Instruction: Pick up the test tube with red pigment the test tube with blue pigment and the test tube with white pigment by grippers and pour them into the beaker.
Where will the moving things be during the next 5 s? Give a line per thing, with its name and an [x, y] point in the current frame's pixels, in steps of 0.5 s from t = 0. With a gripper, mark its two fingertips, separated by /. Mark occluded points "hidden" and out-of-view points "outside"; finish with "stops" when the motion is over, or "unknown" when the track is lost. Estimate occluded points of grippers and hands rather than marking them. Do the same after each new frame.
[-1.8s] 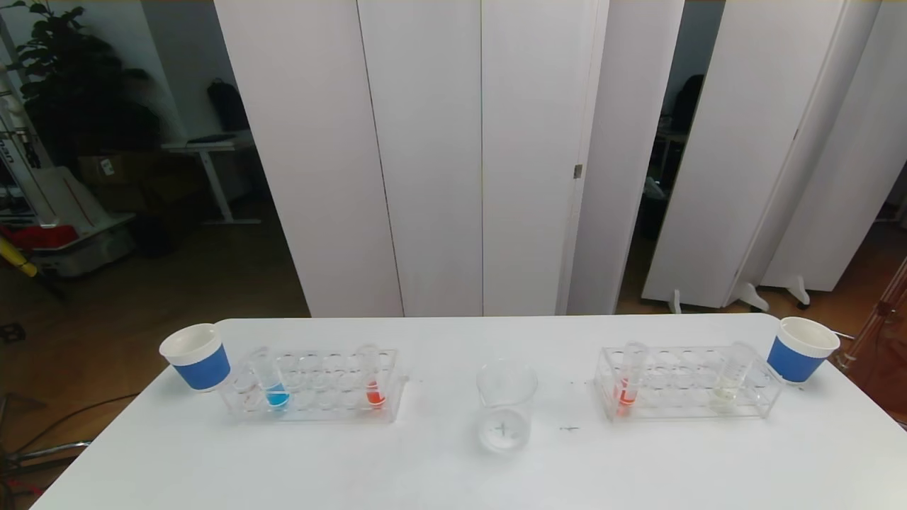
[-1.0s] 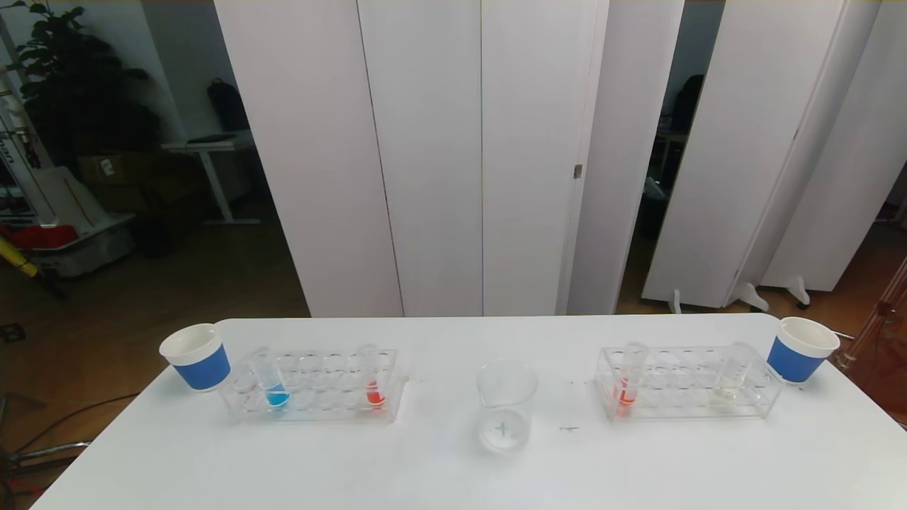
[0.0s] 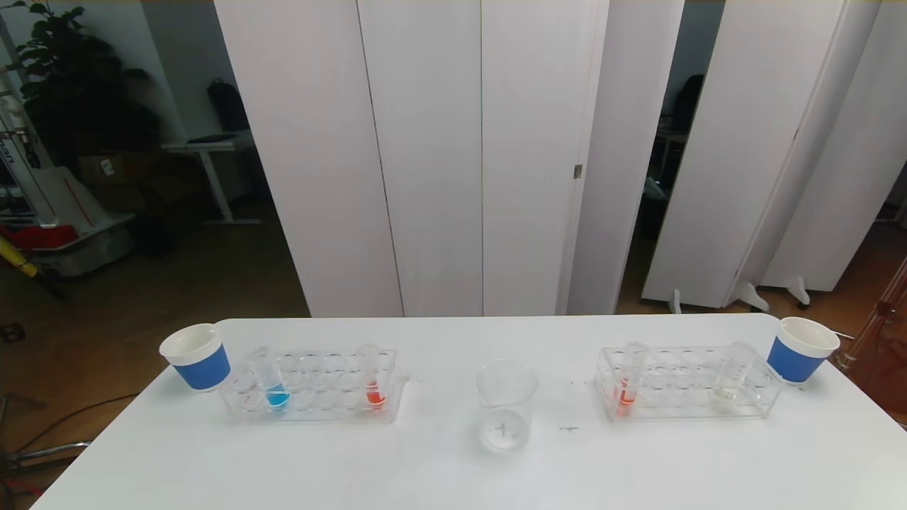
right gripper: outside outside outside outside outside outside [781, 328]/[798, 320] [718, 347]/[751, 330] [656, 366]/[704, 339] [610, 377]/[667, 344] [603, 369]/[653, 336]

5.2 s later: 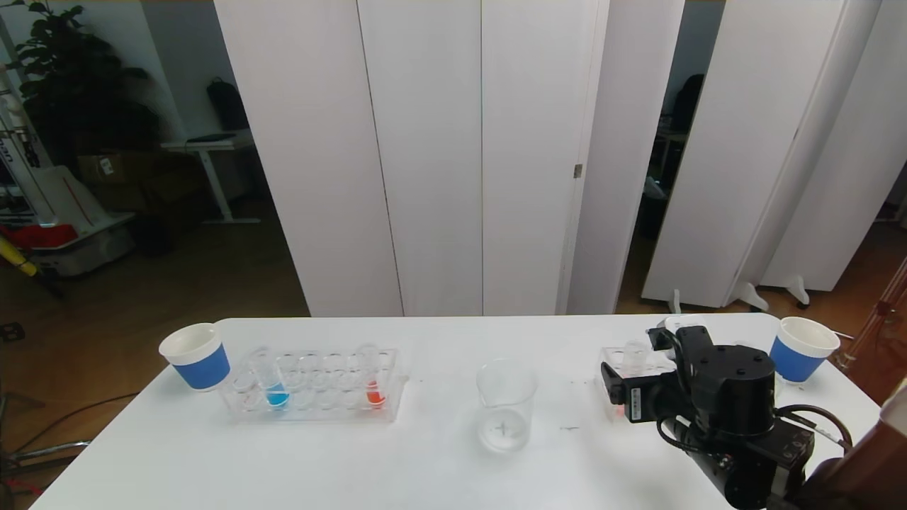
test tube with red pigment: [629, 381] [629, 381] [629, 380] [629, 379] [632, 368] [638, 349] [638, 317] [622, 272] [592, 249] [566, 253] [549, 262]
right gripper: [602, 364]/[649, 331] [596, 359]/[636, 328] [608, 352]/[634, 330] [614, 348]/[634, 331] [617, 339]/[639, 323] [624, 323]/[647, 309] [623, 294]/[647, 285] [605, 249]/[628, 248] [574, 226]/[596, 227] [545, 232]/[565, 229] [525, 248]/[542, 236]

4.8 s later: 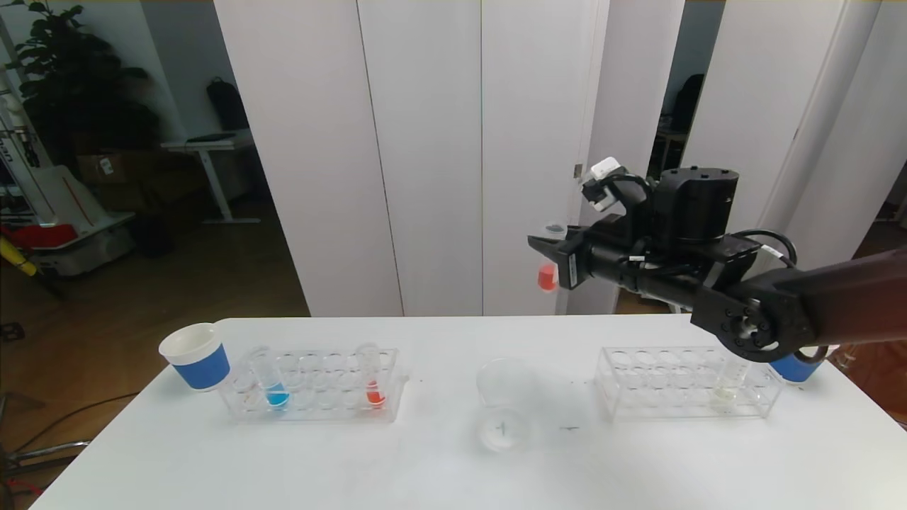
test tube with red pigment: [551, 258] [545, 269] [538, 280] [540, 290] [537, 295] [535, 296] [534, 293] [533, 288] [530, 290] stops
right gripper: [529, 239]/[547, 231] [520, 260]/[535, 244] [511, 281]/[523, 257] [512, 298]/[519, 270] [512, 305]/[516, 277] [512, 309]/[513, 282] [511, 307]/[512, 281] [510, 302]/[510, 278] [508, 305]/[507, 282] [505, 309]/[504, 286] [503, 311]/[501, 289]

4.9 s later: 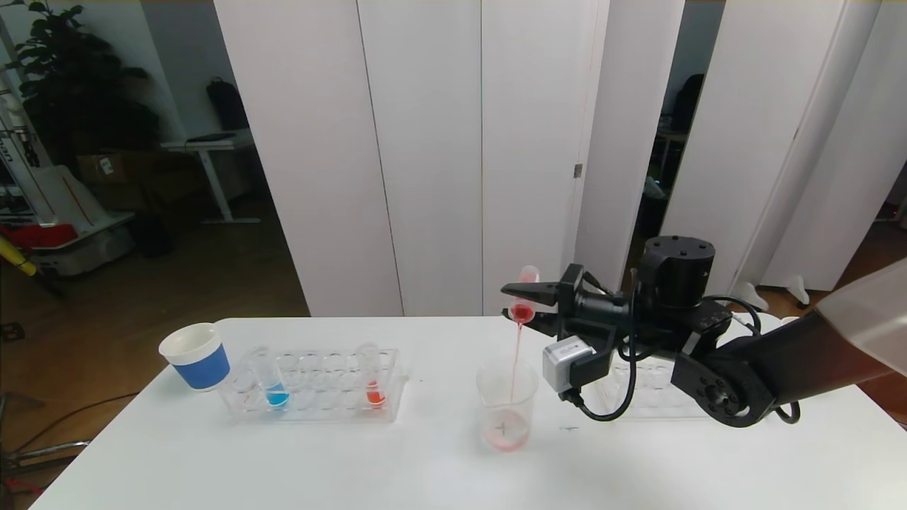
test tube with red pigment: [524, 295] [523, 292] [522, 290] [522, 287] [522, 284] [522, 282] [529, 273] [556, 247] [585, 238] [589, 255] [639, 241]
right gripper: [503, 312]/[502, 289] [502, 309]/[500, 287] [501, 307]/[499, 286] [500, 304]/[497, 284] [499, 302]/[497, 282] [499, 299]/[496, 279] [505, 284]/[506, 260] [533, 247]/[546, 221] [560, 225]/[584, 206] [569, 233]/[597, 227] [620, 217]/[647, 216]

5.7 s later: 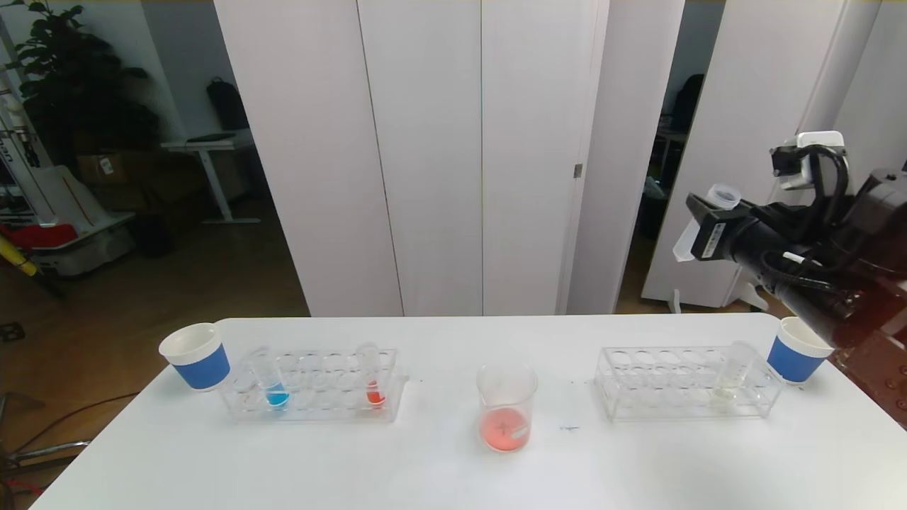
test tube with red pigment: [706, 222] [845, 218] [880, 237] [851, 287] [820, 323] [806, 340] [808, 349] stops
right gripper: [689, 197]/[714, 201] [837, 187]/[859, 193] [876, 208]/[898, 214] [847, 261]/[868, 266] [814, 297]/[835, 301] [796, 308]/[823, 309] [788, 307]/[832, 300] [789, 303]/[843, 294] [788, 283]/[829, 288] [780, 281]/[802, 281] outside

